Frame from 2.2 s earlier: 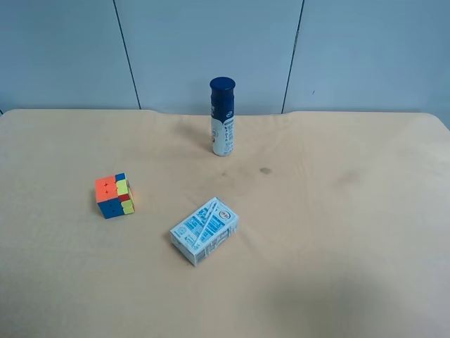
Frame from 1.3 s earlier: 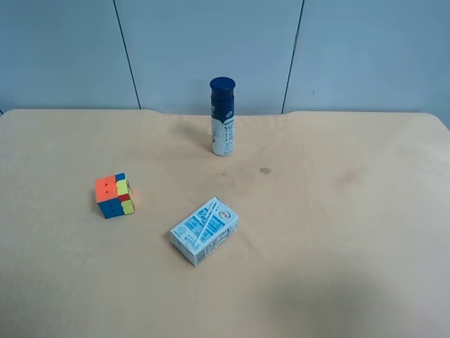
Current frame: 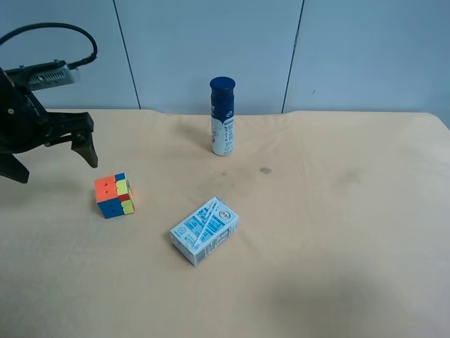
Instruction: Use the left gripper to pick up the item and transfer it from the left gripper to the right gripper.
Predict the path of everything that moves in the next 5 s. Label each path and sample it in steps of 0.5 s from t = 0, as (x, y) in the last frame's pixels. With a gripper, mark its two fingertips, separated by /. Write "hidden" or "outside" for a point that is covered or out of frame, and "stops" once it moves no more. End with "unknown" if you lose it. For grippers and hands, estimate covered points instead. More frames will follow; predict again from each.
multicolored Rubik's cube: (115, 196) (115, 196) (115, 196) (115, 196) (111, 181) (100, 156) (97, 145) (115, 155) (165, 169) (217, 174) (231, 151)
left gripper: (95, 167)/(27, 181) (122, 180)/(60, 194) (141, 191)/(84, 204) (137, 190)/(95, 201) (130, 174)/(93, 183) (118, 149)/(81, 156) (112, 141)/(82, 138) (121, 155)/(105, 141) (167, 177)/(155, 149) (220, 189)/(206, 149) (234, 167)/(219, 129)

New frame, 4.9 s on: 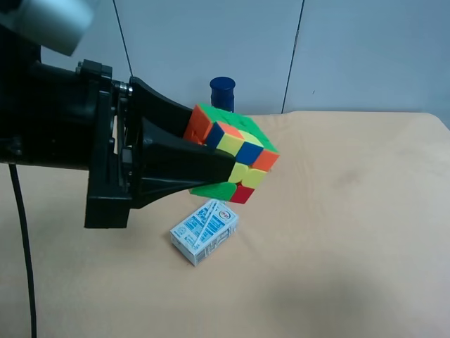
multicolored Rubik's cube: (230, 154) (238, 138) (245, 122) (246, 115) (247, 115) (248, 114) (256, 120) (264, 126) (265, 128) (262, 130) (259, 141)
left gripper: (233, 169)/(218, 131) (240, 154)/(226, 117) (246, 139)/(232, 100) (247, 134)/(233, 94) (248, 134)/(233, 93) (249, 134)/(234, 93) (254, 142)/(239, 96) (259, 149)/(243, 98) (259, 152)/(244, 99) (256, 155)/(242, 99) (261, 165)/(239, 74)
right gripper: outside outside (401, 43)/(393, 126) (325, 18)/(317, 114) (293, 27)/(283, 127) (267, 50)/(267, 146) (252, 62)/(260, 159) (247, 66)/(258, 164) (238, 75)/(255, 169) (240, 82)/(259, 157) (236, 99)/(259, 163)

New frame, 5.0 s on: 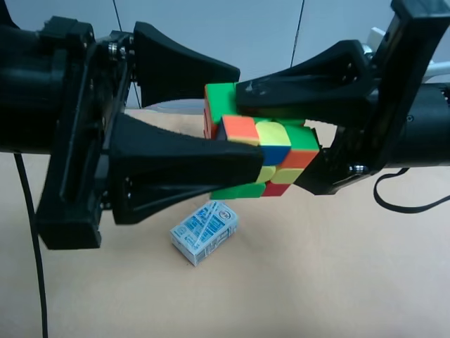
left gripper: (261, 163)/(239, 75) (268, 181)/(238, 73) (265, 189)/(239, 74) (223, 114)/(186, 35) (131, 24)/(83, 0) (70, 64)/(15, 28) (90, 129)/(41, 100) (91, 140)/(67, 151) (86, 141)/(91, 168) outside outside

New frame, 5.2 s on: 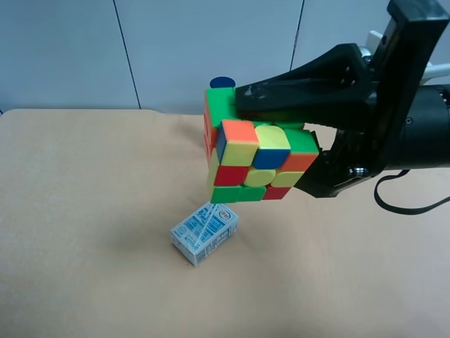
multicolored Rubik's cube: (259, 144) (259, 144) (259, 144) (258, 145) (256, 154) (338, 157) (369, 165) (333, 180) (319, 189) stops
right gripper: (236, 103)/(259, 165) (236, 103)/(259, 165) (235, 103)/(259, 165) (235, 108)/(259, 165) (235, 129)/(264, 163) (311, 146)/(348, 160) (342, 163)/(381, 163) (311, 181)/(347, 176) (304, 182)/(344, 173) (314, 160)/(368, 148) (367, 151)/(406, 142)

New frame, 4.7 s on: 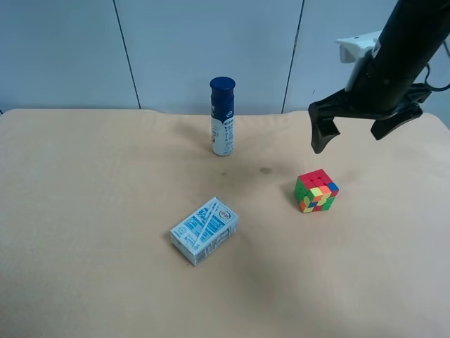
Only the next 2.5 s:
right gripper: (317, 152)/(376, 139) (396, 150)/(422, 144) (443, 149)/(449, 148) outside outside outside

